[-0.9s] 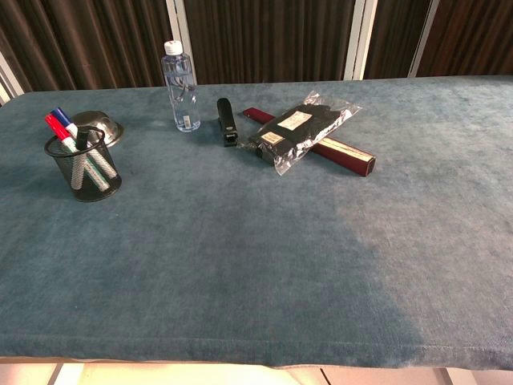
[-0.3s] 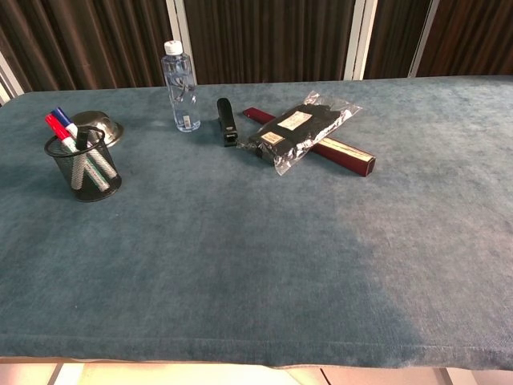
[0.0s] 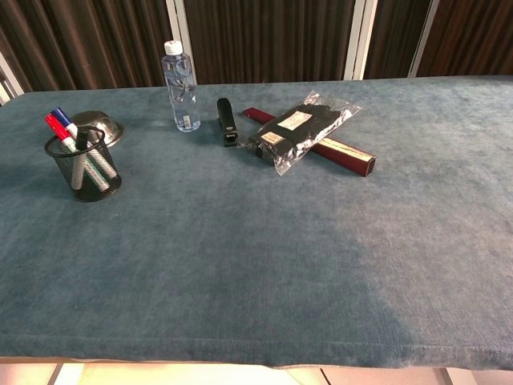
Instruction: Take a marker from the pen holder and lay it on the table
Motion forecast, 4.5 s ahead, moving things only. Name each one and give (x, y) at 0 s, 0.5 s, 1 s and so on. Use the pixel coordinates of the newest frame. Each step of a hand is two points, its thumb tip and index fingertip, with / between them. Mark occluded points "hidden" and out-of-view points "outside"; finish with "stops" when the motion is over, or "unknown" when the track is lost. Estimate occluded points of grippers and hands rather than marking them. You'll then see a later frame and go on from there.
white marker with black cap: (79, 159) (79, 159) (79, 159) (80, 153) (75, 143) (92, 117) (158, 103) (203, 131) (222, 170) (223, 169)
five-fingered robot hand: outside (83, 143)/(109, 104) (78, 146)/(83, 139) (81, 145)/(85, 134) (75, 133)/(78, 121) (86, 101)/(90, 91) (154, 90)/(158, 81) (204, 115)/(212, 92) (208, 114)/(228, 45) outside

